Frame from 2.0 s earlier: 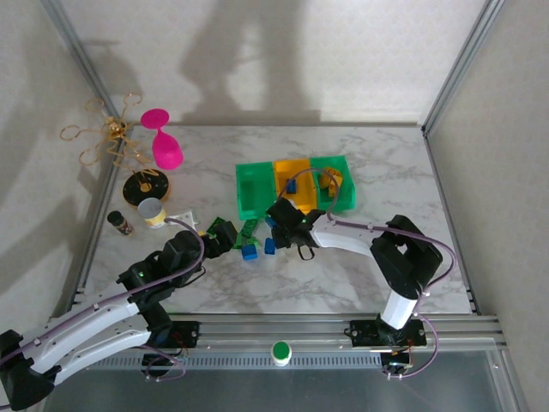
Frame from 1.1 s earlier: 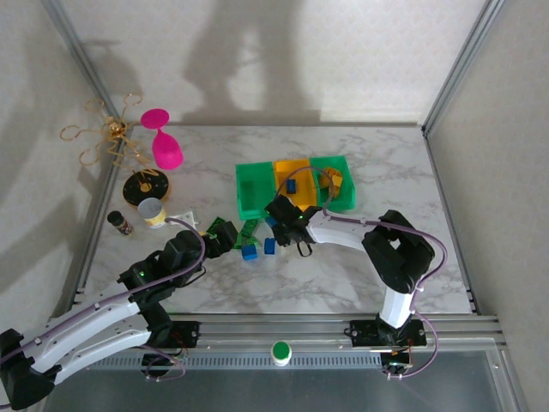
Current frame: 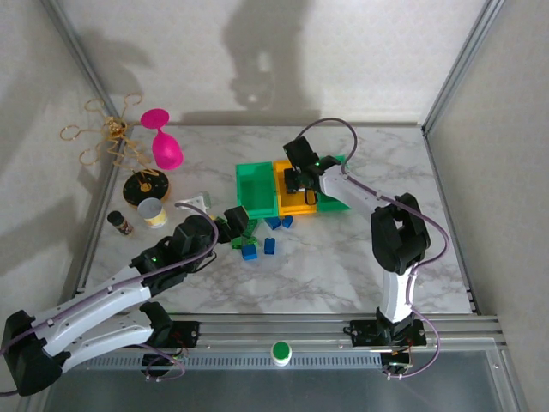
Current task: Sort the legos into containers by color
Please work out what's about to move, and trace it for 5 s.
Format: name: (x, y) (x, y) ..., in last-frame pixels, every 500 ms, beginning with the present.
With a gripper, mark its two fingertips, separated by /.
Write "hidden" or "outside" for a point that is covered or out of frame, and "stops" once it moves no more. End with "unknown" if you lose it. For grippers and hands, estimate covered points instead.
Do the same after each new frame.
robot's left gripper: (213, 216)/(240, 208) (216, 214)/(243, 206) (215, 213)/(243, 206) (213, 212)/(240, 204) (205, 215)/(232, 207) (203, 222)/(229, 212) (202, 221)/(228, 212) (202, 222)/(228, 212) (201, 222)/(228, 212) (202, 218)/(228, 209) (209, 212)/(236, 204)
robot's right gripper: (292, 182)/(301, 181) (289, 184)/(298, 183) (285, 182)/(298, 180) (290, 171)/(305, 170) (284, 218)/(300, 217) (281, 223)/(297, 223) (281, 221)/(294, 221) (284, 219)/(293, 219) (287, 219)/(294, 219) (292, 209)/(298, 209) (292, 181)/(298, 182)

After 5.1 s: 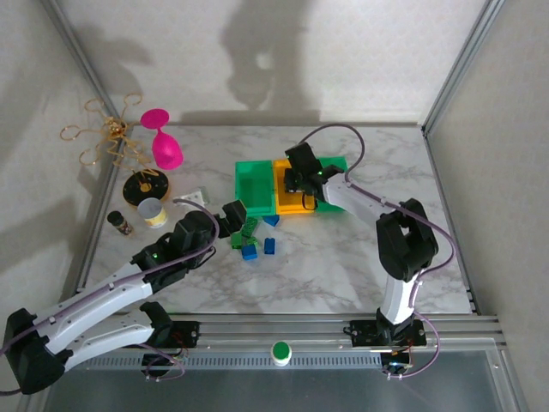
robot's left gripper: (209, 211)/(237, 202) (210, 209)/(239, 200) (211, 208)/(239, 200) (205, 207)/(232, 198) (197, 217)/(224, 207) (194, 221)/(221, 211) (194, 222)/(220, 212) (197, 222)/(223, 212) (205, 215)/(232, 205) (210, 211)/(237, 202) (210, 211)/(237, 202)
robot's right gripper: (292, 180)/(298, 180) (287, 178)/(293, 178) (284, 174)/(297, 175) (272, 199)/(287, 198) (262, 237)/(280, 235) (264, 245)/(280, 244) (268, 246)/(277, 245) (271, 232)/(280, 232) (292, 190)/(301, 191) (292, 182)/(301, 183) (287, 181)/(299, 180)

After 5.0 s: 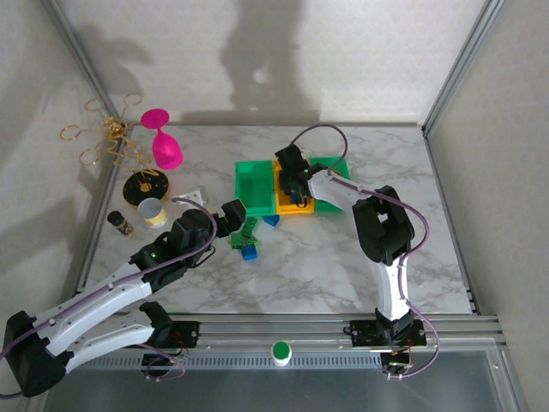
robot's left gripper: (210, 211)/(237, 202) (210, 211)/(237, 202) (201, 212)/(227, 203) (188, 221)/(214, 210) (185, 224)/(211, 213) (185, 225)/(211, 214) (185, 225)/(211, 214) (184, 225)/(210, 214) (189, 220)/(216, 209) (201, 213)/(229, 203) (205, 210)/(233, 201)
robot's right gripper: (287, 181)/(299, 180) (284, 171)/(301, 171) (266, 196)/(284, 193) (241, 243)/(262, 238) (242, 254)/(261, 250) (241, 253)/(259, 250) (238, 255)/(256, 251) (243, 253)/(256, 251) (254, 228)/(267, 226) (279, 186)/(292, 186) (285, 179)/(298, 179)

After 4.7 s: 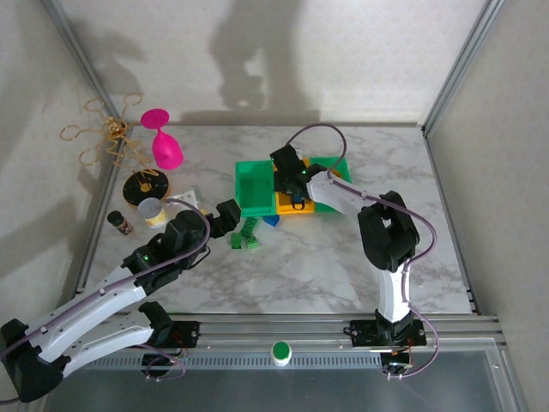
robot's left gripper: (204, 211)/(232, 201) (205, 210)/(233, 201) (203, 209)/(231, 200) (199, 212)/(226, 202) (195, 218)/(221, 207) (195, 218)/(222, 207) (196, 218)/(223, 208) (195, 218)/(222, 207) (194, 219)/(221, 208) (194, 217)/(221, 207) (203, 208)/(231, 198)
robot's right gripper: (281, 182)/(294, 181) (284, 178)/(300, 178) (286, 168)/(304, 168) (271, 219)/(290, 215) (266, 223)/(285, 219) (261, 215)/(278, 210) (263, 216)/(279, 211) (263, 225)/(277, 220) (266, 223)/(275, 220) (268, 211)/(276, 208) (288, 179)/(296, 178)

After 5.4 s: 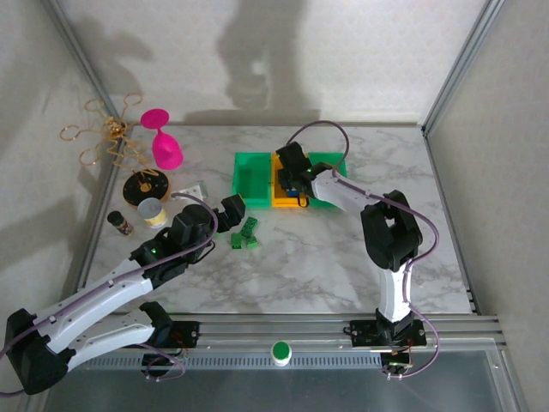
robot's left gripper: (208, 205)/(236, 196) (208, 205)/(236, 196) (208, 204)/(236, 195) (200, 206)/(227, 197) (191, 217)/(218, 207) (188, 220)/(214, 210) (187, 220)/(214, 209) (187, 220)/(214, 209) (192, 216)/(220, 206) (190, 204)/(217, 192) (190, 200)/(216, 187)
robot's right gripper: (287, 178)/(295, 178) (285, 184)/(295, 182) (281, 179)/(298, 176) (263, 197)/(283, 193) (246, 239)/(266, 233) (248, 247)/(264, 243) (247, 244)/(258, 240) (249, 242)/(257, 239) (249, 215)/(258, 213) (248, 184)/(257, 183) (246, 182)/(255, 181)

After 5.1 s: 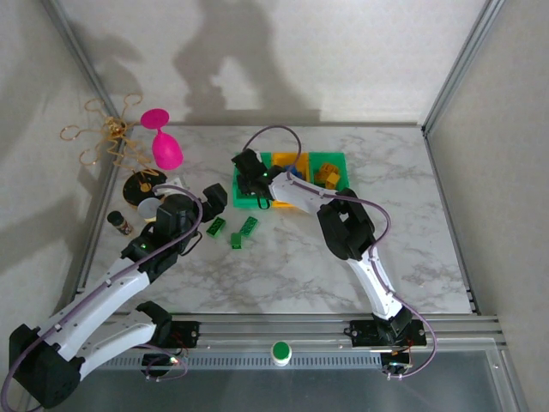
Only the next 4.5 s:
robot's left gripper: (191, 200)/(217, 187) (193, 200)/(219, 187) (190, 201)/(216, 188) (178, 210)/(203, 197) (173, 218)/(198, 204) (171, 219)/(195, 204) (171, 218)/(196, 204) (177, 212)/(203, 198) (187, 203)/(214, 190) (189, 200)/(215, 188)
robot's right gripper: (246, 183)/(255, 181) (244, 184)/(256, 182) (244, 174)/(257, 172) (231, 221)/(249, 218) (227, 243)/(245, 241) (231, 242)/(242, 241) (232, 238)/(241, 237) (246, 203)/(255, 202) (249, 181)/(258, 180) (247, 174)/(260, 173)

